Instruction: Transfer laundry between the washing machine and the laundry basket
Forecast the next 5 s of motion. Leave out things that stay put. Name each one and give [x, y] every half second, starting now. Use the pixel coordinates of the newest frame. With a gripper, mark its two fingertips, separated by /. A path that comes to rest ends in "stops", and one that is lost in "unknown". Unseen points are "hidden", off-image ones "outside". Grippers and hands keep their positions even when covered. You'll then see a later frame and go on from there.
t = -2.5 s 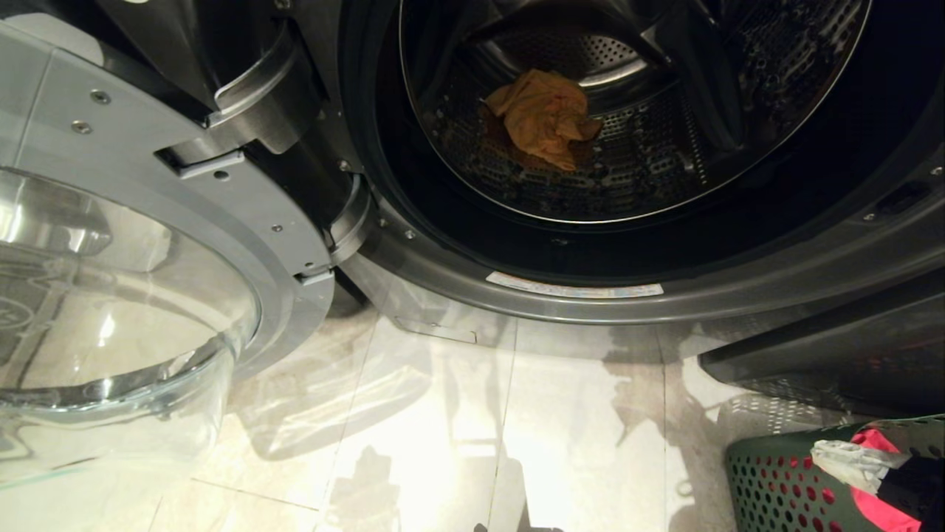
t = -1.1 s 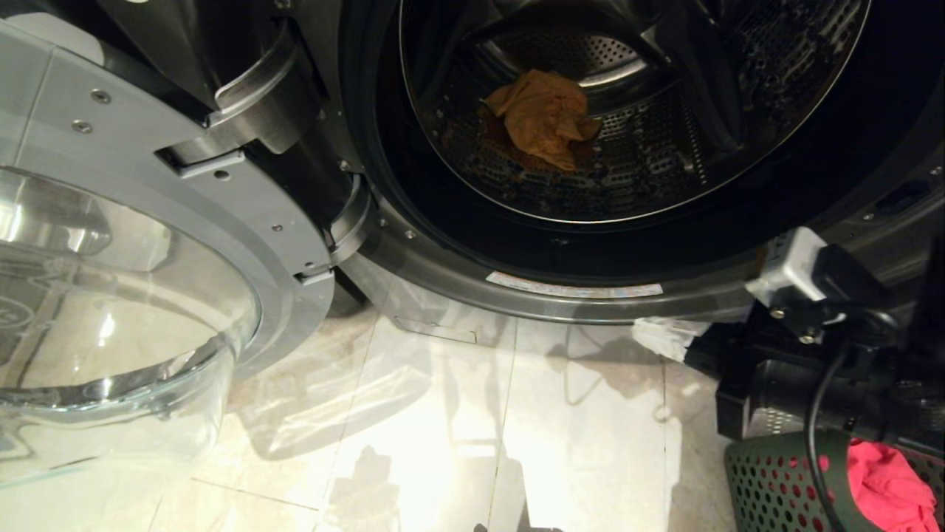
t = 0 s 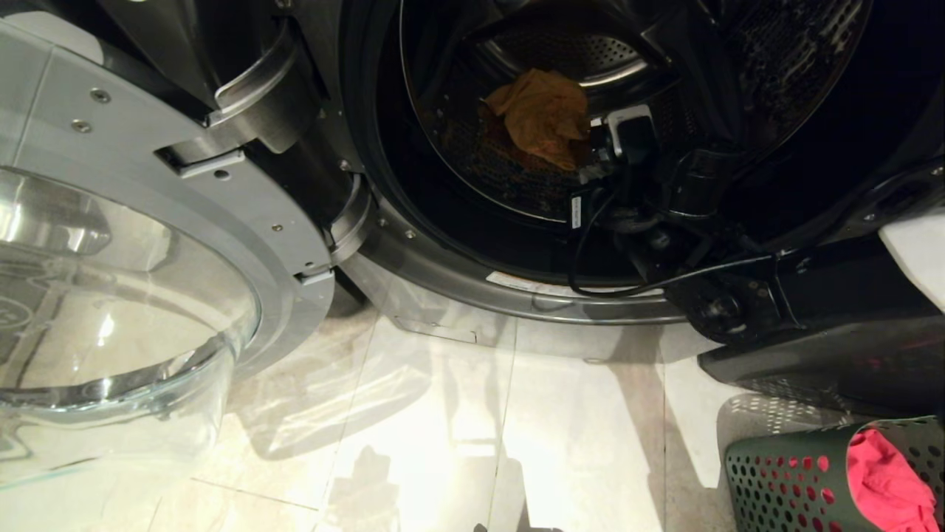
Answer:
robot gripper: [591, 142]/[595, 130] [587, 130]/[593, 119] [584, 117]/[590, 106] [581, 95]/[588, 84] [622, 116]/[629, 98] [789, 296]/[795, 279] outside outside outside outside outside

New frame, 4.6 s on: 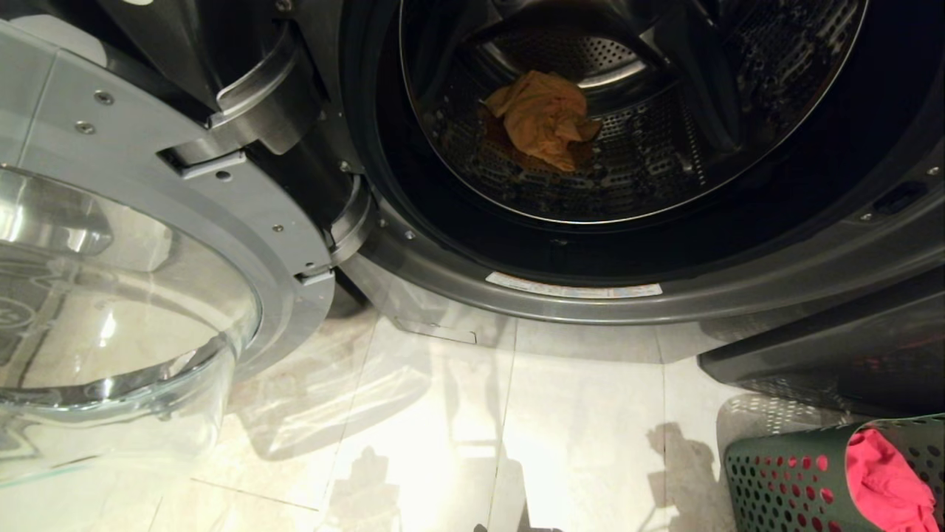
yellow shirt: [542, 118] [542, 118] [558, 120] [581, 123] [605, 126] [726, 165] [822, 200] [828, 217] [833, 239] stops

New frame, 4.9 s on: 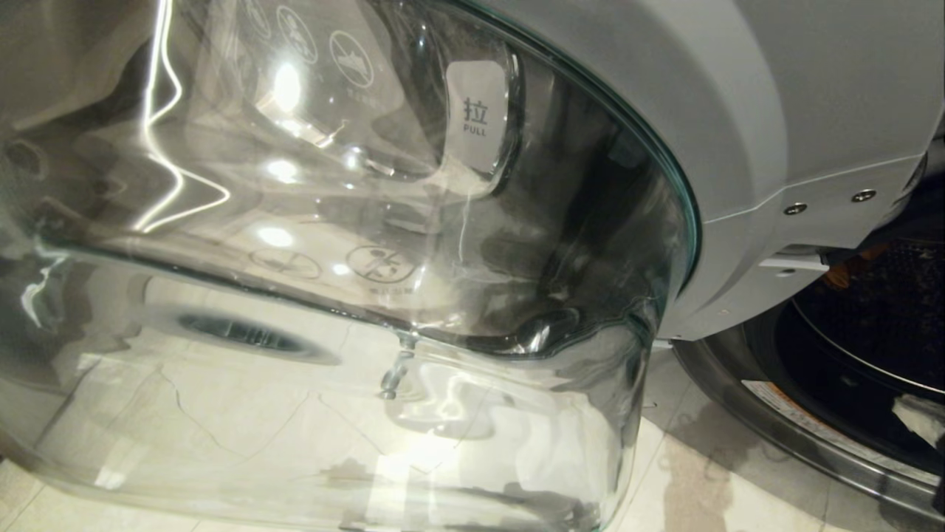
yellow shirt: [833, 239] [833, 239] [833, 239] [833, 239] [833, 239] [833, 239] [833, 239] [833, 239] [833, 237] [835, 242] [843, 260]
robot gripper: [893, 411]/[901, 396] [850, 275]/[863, 265] [846, 259]/[871, 244] [832, 249]/[871, 232] [811, 238]/[856, 219] [805, 236]/[849, 217] [811, 239]/[843, 225] [819, 237]/[833, 229] [823, 226]/[833, 219] [831, 215]/[841, 207] [847, 216]/[857, 209]

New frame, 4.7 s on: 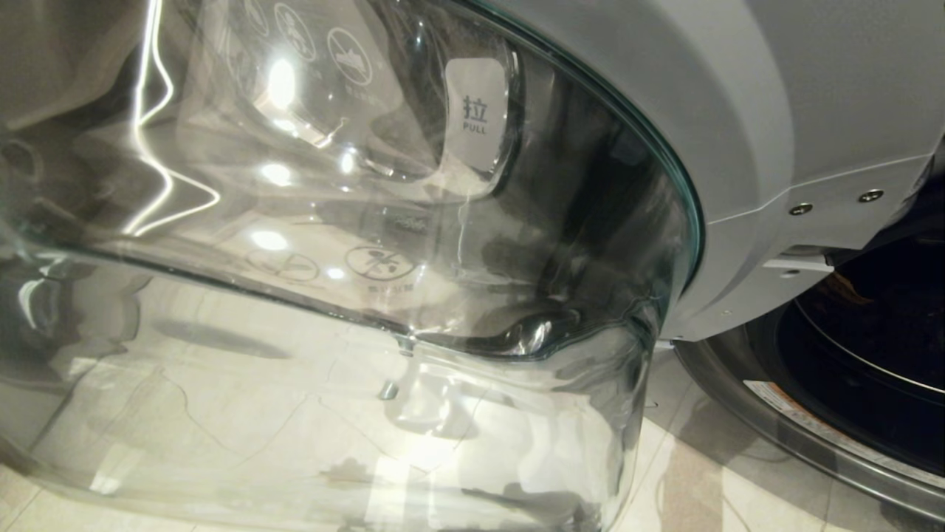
yellow shirt: [836, 244] [847, 268] [869, 290] [886, 304] [900, 335] [890, 413] [886, 430] [881, 441] [874, 454] [869, 463] [868, 470]
robot gripper: [834, 211]/[845, 204] [853, 219]/[863, 212] [889, 235]/[899, 227] outside outside outside outside outside outside outside outside

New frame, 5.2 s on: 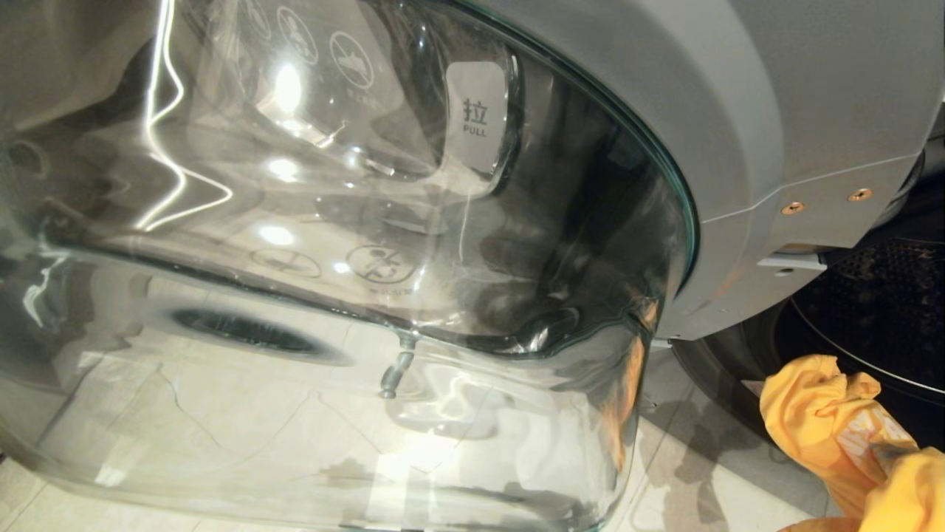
yellow shirt: [868, 473] [868, 473] [868, 473] [868, 475] [853, 499] [859, 521] [837, 512] [815, 502] [802, 497] [802, 494] [820, 484]

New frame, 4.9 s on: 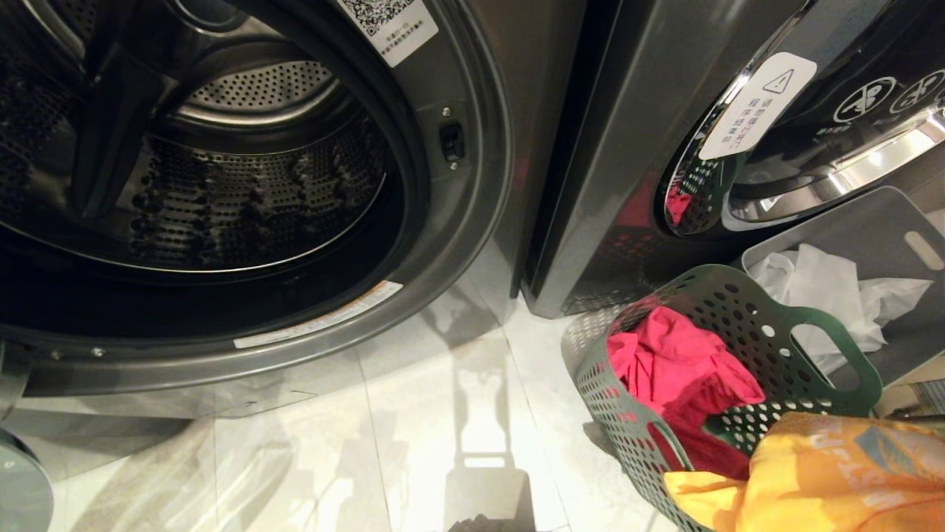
yellow shirt: [820, 486] [820, 478] [806, 442] [791, 405] [740, 374] [698, 374] [690, 377] [690, 377] [690, 377] [684, 380] [675, 394]
robot gripper: outside outside outside [858, 378]/[864, 369] [811, 360]/[836, 327] [800, 382]/[851, 344] outside outside outside outside outside

